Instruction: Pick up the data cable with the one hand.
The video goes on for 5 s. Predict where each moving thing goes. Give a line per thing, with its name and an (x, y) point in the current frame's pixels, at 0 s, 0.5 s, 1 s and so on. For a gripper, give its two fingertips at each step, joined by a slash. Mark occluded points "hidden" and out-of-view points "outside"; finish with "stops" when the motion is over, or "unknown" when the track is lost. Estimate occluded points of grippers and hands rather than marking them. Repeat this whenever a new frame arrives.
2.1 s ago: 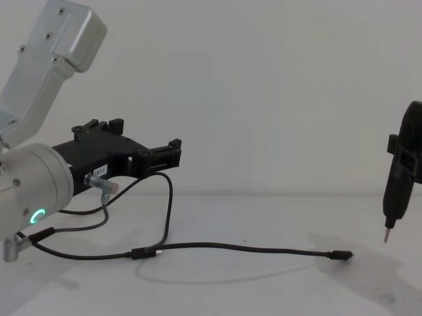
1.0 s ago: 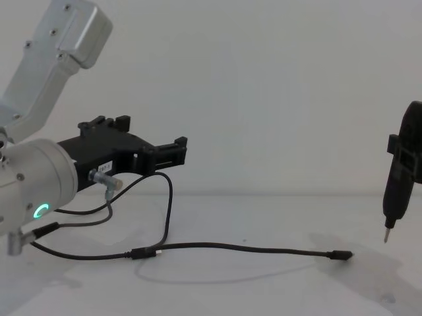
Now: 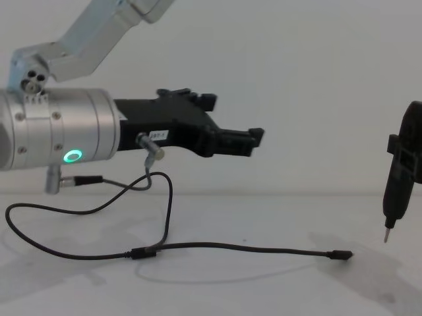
left gripper: (261, 132)/(214, 99) (301, 148)/(265, 99) (316, 180)/(300, 116) (312, 217)/(314, 144) (297, 248)/(302, 176) (296, 262)/(295, 193) (303, 269)/(295, 202) (307, 269)/(296, 204) (307, 270)/(295, 205) (305, 270)/(292, 207) (301, 266)/(289, 210)

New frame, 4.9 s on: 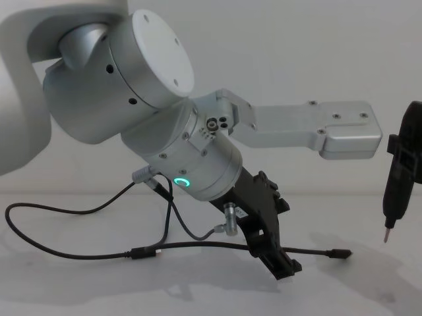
black data cable: (154, 229) (151, 227) (146, 224) (147, 221) (147, 219) (146, 216) (149, 211) (158, 204) (160, 201) stops
black test pen: (403, 167) (403, 167) (404, 167) (407, 164) (411, 160) (415, 160) (414, 133) (404, 109) (404, 106) (403, 103) (403, 100)
left gripper: (301, 269)/(289, 208) (298, 255)/(290, 218) (293, 239)/(290, 227) (290, 228)/(287, 217) (287, 217)/(284, 207) (281, 205)/(278, 196) (280, 186)/(277, 177) (288, 161)/(286, 153) (290, 154)/(288, 145) (291, 149)/(289, 141) (291, 148)/(289, 140)
right gripper: (402, 157)/(391, 143) (402, 157)/(391, 143) (403, 155)/(393, 141) (409, 144)/(401, 130) (416, 134)/(410, 119) outside outside outside outside outside outside

